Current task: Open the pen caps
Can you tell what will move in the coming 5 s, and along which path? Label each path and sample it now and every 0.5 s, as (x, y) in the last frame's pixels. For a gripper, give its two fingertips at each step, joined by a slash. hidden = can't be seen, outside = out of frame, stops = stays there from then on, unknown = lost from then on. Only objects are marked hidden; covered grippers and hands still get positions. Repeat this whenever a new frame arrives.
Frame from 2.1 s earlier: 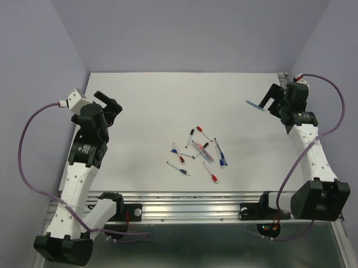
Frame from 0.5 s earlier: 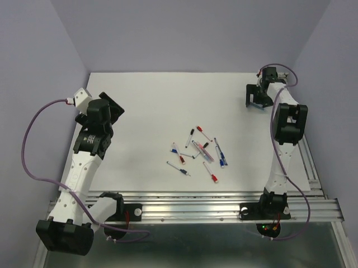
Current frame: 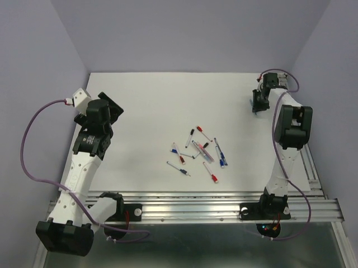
light blue pen: (253, 107) (240, 123) (183, 127) (180, 124) (177, 120) (168, 112) (149, 95) (152, 92) (170, 100) (170, 104) (173, 104)
translucent light blue cap: (256, 114) (242, 131) (187, 135) (184, 131) (180, 128) (179, 127) hidden hidden hidden hidden hidden
robot's left gripper: (98, 119)/(114, 105) (119, 112)/(134, 102) (167, 120)/(179, 115) (173, 118)/(181, 115) (178, 116)/(178, 116) (175, 115)/(176, 115) (154, 95)/(154, 94) (153, 83)/(154, 83) (171, 96)/(172, 95) (170, 101)/(171, 101) (165, 103)/(174, 102)
robot's right gripper: (252, 111)/(255, 112) (239, 125)/(239, 125) (183, 131)/(183, 131) (178, 127)/(178, 127) (177, 128)/(177, 128) (177, 135)/(177, 135) (189, 150)/(190, 149) (195, 134)/(196, 134) (202, 108)/(203, 108) (202, 110)/(204, 110) (201, 110)/(205, 110)

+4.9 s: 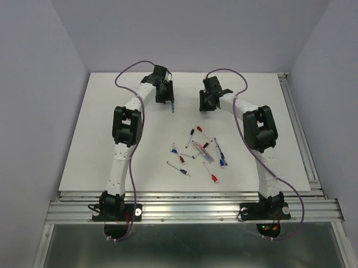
white marker with red tip: (179, 154) (179, 154) (179, 154) (179, 154) (179, 154) (179, 154) (179, 154) (179, 154) (182, 148) (187, 133) (187, 131)
red marker cap: (182, 160) (182, 160) (182, 160) (182, 160) (182, 160) (182, 160) (182, 161) (181, 162) (184, 155) (190, 142) (190, 140)
robot's left gripper: (165, 103)/(173, 102) (164, 102)/(179, 100) (156, 96)/(173, 91) (164, 145)/(180, 138) (170, 141)/(182, 136) (171, 144)/(181, 141) (174, 146)/(180, 144) (176, 145)/(178, 144) (180, 140)/(181, 140) (184, 123)/(186, 122) (185, 122)/(187, 122)
robot's right gripper: (201, 110)/(205, 110) (199, 109)/(208, 109) (202, 95)/(219, 96) (222, 119)/(239, 123) (224, 122)/(242, 126) (228, 123)/(246, 128) (229, 124)/(247, 128) (230, 126)/(248, 131) (215, 128)/(232, 129) (188, 149)/(197, 143) (185, 146)/(188, 145)

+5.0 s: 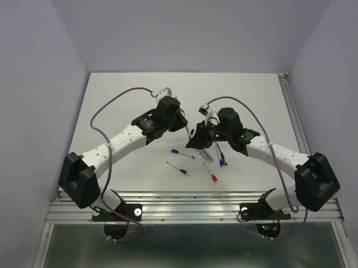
white marker with red tip: (187, 131) (186, 130) (172, 114) (161, 102) (164, 102) (166, 100) (167, 103) (168, 104) hidden (166, 104) (166, 104)
red marker cap: (190, 140) (190, 138) (189, 143) (191, 154) hidden hidden hidden (208, 112) stops
robot's left gripper: (185, 122)/(187, 122) (184, 122)/(190, 119) (186, 122)/(187, 122) (160, 89)/(161, 88) (166, 104)/(167, 104) (165, 102)/(167, 102) (165, 104)/(170, 103) (161, 104)/(171, 103) (161, 122)/(178, 118) (169, 158)/(184, 152) (169, 168)/(180, 164)
robot's right gripper: (185, 146)/(188, 145) (186, 144)/(187, 143) (183, 139)/(184, 139) (190, 165)/(191, 165) (210, 122)/(212, 123) (211, 110)/(213, 110) (207, 111)/(211, 111) (205, 109)/(214, 109) (204, 116)/(220, 114) (206, 127)/(223, 125) (210, 130)/(228, 129)

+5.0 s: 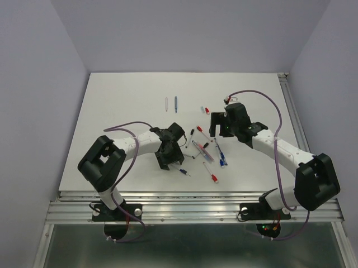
white marker with blue tip: (178, 169) (175, 171) (175, 166) (179, 154) (183, 141) (184, 134) (181, 118) (173, 107) (164, 104) (157, 102) (158, 107)
blue marker cap: (184, 172) (179, 176) (177, 178) hidden hidden (187, 141) (187, 149) hidden hidden hidden hidden
robot's left gripper: (169, 169)/(181, 164) (171, 168)/(175, 166) (171, 165)/(172, 164) (177, 141)/(179, 140) (182, 133)/(184, 132) (182, 130)/(183, 129) (181, 125)/(182, 124) (159, 92)/(160, 90) (162, 101)/(164, 101) (157, 100)/(158, 100) (158, 107)/(159, 107)
robot's right gripper: (210, 130)/(228, 129) (211, 131)/(228, 130) (198, 140)/(210, 135) (186, 156)/(194, 149) (179, 151)/(186, 147) (184, 148)/(186, 147) (184, 145)/(185, 144) (189, 177)/(190, 177) (210, 129)/(211, 130) (218, 111)/(220, 111) (213, 112)/(215, 112)

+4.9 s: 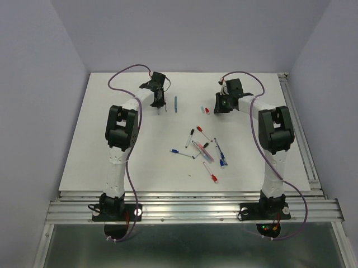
white marker with blue tip: (182, 154) (182, 154) (182, 154) (182, 154) (182, 154) (182, 154) (182, 154) (181, 156) (178, 156) (181, 143) (182, 132)
blue marker cap: (175, 151) (175, 151) (175, 151) (175, 151) (175, 151) (175, 151) (175, 151) (174, 152) (173, 151) (176, 136) (178, 126)
robot's left gripper: (158, 106)/(159, 106) (157, 107)/(163, 107) (153, 100)/(170, 98) (167, 145)/(184, 140) (169, 156)/(183, 146) (170, 156)/(179, 148) (171, 156)/(178, 149) (172, 154)/(176, 150) (172, 152)/(173, 150) (176, 134)/(178, 133) (177, 126)/(179, 125)
robot's right gripper: (214, 112)/(215, 112) (209, 111)/(216, 111) (210, 109)/(224, 109) (220, 124)/(237, 126) (226, 126)/(244, 130) (227, 126)/(244, 130) (227, 126)/(244, 131) (227, 126)/(244, 131) (227, 126)/(244, 131) (205, 134)/(215, 132) (178, 139)/(187, 134)

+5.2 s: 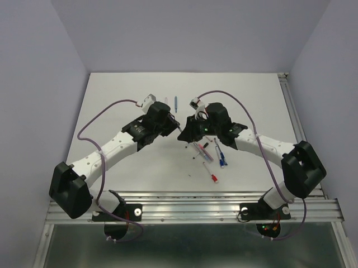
white marker with blue tip: (181, 131) (187, 142) hidden hidden (226, 127) (225, 126) (222, 123) hidden hidden hidden (182, 108)
blue marker cap: (177, 125) (176, 120) hidden hidden (198, 109) (199, 111) (199, 111) hidden hidden hidden hidden
robot's left gripper: (176, 125)/(178, 124) (170, 111)/(171, 110) (168, 87)/(170, 86) (193, 102)/(195, 101) (196, 110)/(198, 109) (195, 112)/(203, 109) (176, 102)/(191, 97) (154, 148)/(170, 142) (155, 143)/(171, 137) stops
robot's right gripper: (177, 138)/(179, 137) (180, 155)/(181, 154) (192, 154)/(193, 153) (218, 129)/(219, 130) (221, 129)/(222, 129) (221, 129)/(222, 130) (212, 124)/(213, 124) (191, 110)/(192, 110) (182, 108)/(183, 108) (179, 108)/(182, 108) (178, 106)/(185, 106)

